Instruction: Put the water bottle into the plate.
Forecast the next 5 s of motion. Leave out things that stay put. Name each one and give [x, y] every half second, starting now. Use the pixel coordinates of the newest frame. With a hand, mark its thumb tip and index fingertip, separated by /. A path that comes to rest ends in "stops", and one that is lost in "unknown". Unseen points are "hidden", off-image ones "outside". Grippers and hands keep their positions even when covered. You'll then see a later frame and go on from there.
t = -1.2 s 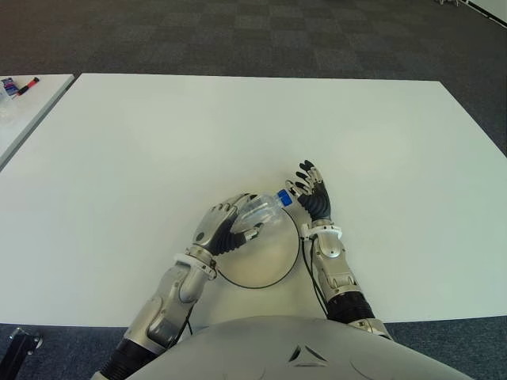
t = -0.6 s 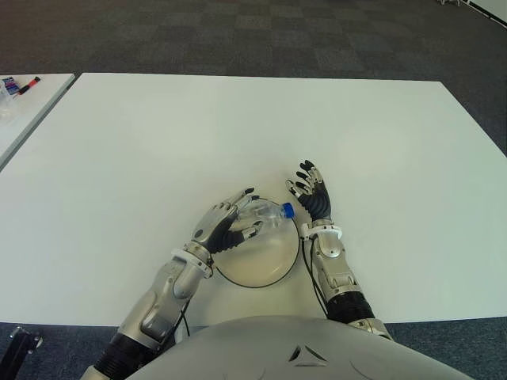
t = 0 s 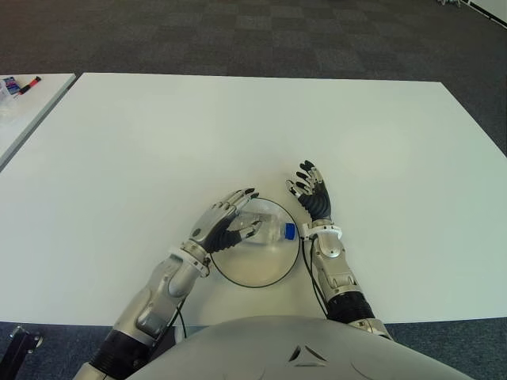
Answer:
left robot hand: [260, 222]/[257, 194] [260, 222]/[257, 193] [260, 222]/[257, 193] [256, 219]/[252, 189] [243, 207]/[235, 174] [235, 195]/[222, 157] [230, 188]/[212, 144] [223, 176]/[201, 130] [208, 161]/[194, 132] [197, 156]/[189, 135] [190, 154]/[183, 134]

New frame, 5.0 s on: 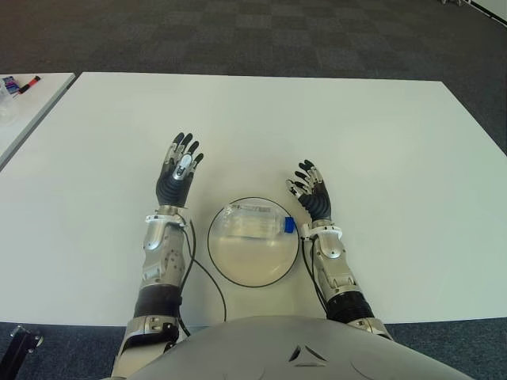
left robot hand: [189, 154]/[182, 134] [187, 156]/[179, 132] [193, 154]/[179, 133] [200, 157]/[177, 136] [203, 162]/[177, 139] stops
right robot hand: [288, 181]/[306, 161] [288, 181]/[305, 161] [289, 180]/[307, 159] [303, 175]/[323, 157] [313, 168]/[333, 153] [315, 168]/[334, 154] [315, 169]/[334, 154] [313, 169]/[334, 153] [312, 173]/[332, 155] stops

